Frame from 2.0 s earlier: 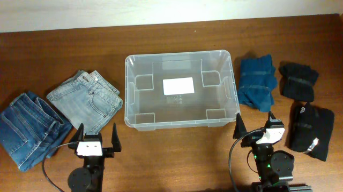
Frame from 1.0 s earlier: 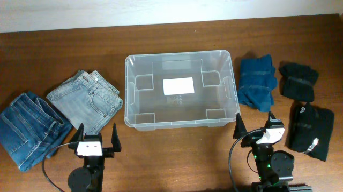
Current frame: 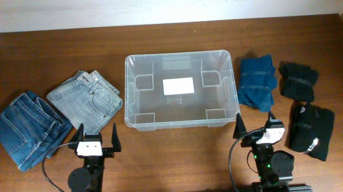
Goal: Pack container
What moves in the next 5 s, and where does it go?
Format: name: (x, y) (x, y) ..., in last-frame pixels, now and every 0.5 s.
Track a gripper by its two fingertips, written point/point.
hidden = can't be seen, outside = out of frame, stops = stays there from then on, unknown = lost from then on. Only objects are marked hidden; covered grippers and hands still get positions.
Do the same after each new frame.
robot's right gripper: (241, 115)/(269, 115) (241, 115)/(269, 115) (241, 115)/(269, 115) (241, 115)/(269, 115) (241, 115)/(269, 115) (241, 115)/(269, 115) (241, 115)/(269, 115) (241, 115)/(269, 115) (241, 115)/(269, 115) (246, 110)/(275, 109) (277, 89)/(314, 98)

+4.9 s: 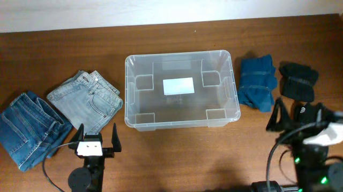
blue taped clothing bundle: (257, 83) (257, 83) (257, 83) (257, 83) (257, 83) (256, 82) (255, 82) (257, 83) (267, 74) (241, 60) (203, 58)
robot's right gripper: (275, 97)/(312, 104) (278, 66)/(313, 75) (294, 63)/(323, 75) (282, 66)/(307, 75) (267, 80)/(287, 89) (263, 80)/(281, 88) (262, 82)/(275, 88) (267, 85)/(269, 86) (279, 74)/(280, 75) (279, 54)/(280, 55) (200, 55)/(202, 55)

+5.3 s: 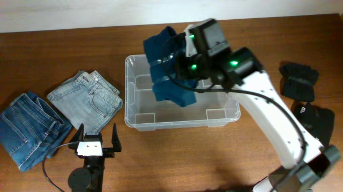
blue taped clothing bundle: (169, 67) (163, 76) (156, 85) (154, 88) (153, 90) (152, 90) (153, 92) (155, 94) stops
robot's right gripper: (176, 64)/(177, 64) (161, 78)/(162, 78) (161, 81)/(163, 81) (160, 86)/(161, 86) (159, 85)/(160, 85) (158, 85)/(159, 85) (158, 88)/(159, 88) (151, 87)/(166, 89) (149, 87)/(170, 87) (163, 87)/(186, 85) (214, 70)/(242, 75)

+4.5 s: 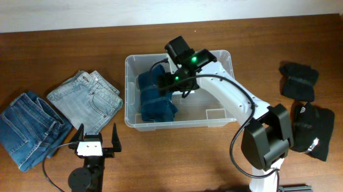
large black clothing bundle: (312, 131) (312, 131) (312, 131) (312, 131) (312, 131) (312, 131) (309, 129) (295, 120) stops
robot's right gripper: (163, 87)/(186, 85) (214, 70)/(242, 75) (304, 84)/(332, 103) (342, 94)/outside (336, 100)/outside (333, 116)/outside (314, 124)/(323, 147) (298, 115)/(306, 136) (321, 114)/(336, 137) (317, 118)/(331, 140) (304, 112)/(322, 131)

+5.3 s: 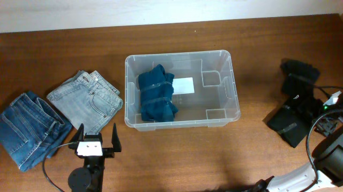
large black clothing bundle: (295, 120) (294, 119) (277, 96) (261, 72) (207, 74) (192, 87) (190, 91) (189, 94) stops
robot's right gripper: (303, 114)/(320, 133) (302, 118)/(310, 128) (319, 108)/(322, 113) (274, 67)/(279, 69) (197, 67)/(204, 67) (191, 83)/(197, 83) (187, 85)/(193, 86) (181, 85)/(198, 88) (181, 84)/(203, 81) (191, 79)/(206, 75) (197, 81)/(199, 81)

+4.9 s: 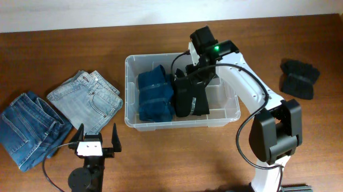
large black clothing bundle: (191, 94) (187, 95) stops
small black clothing bundle: (300, 79) (300, 79) (300, 79) (300, 79) (300, 79) (300, 79) (299, 79) (299, 75) (296, 62) (250, 65) (205, 68)
robot's right gripper: (197, 78)/(198, 78) (193, 90)/(194, 90) (190, 84)/(193, 84) (289, 44)/(296, 46) (326, 69)/outside (306, 83)/(324, 97) (309, 89)/(316, 94) (310, 87)/(311, 87) (306, 63)/(306, 63) (234, 59)/(234, 59) (212, 72)/(212, 72)

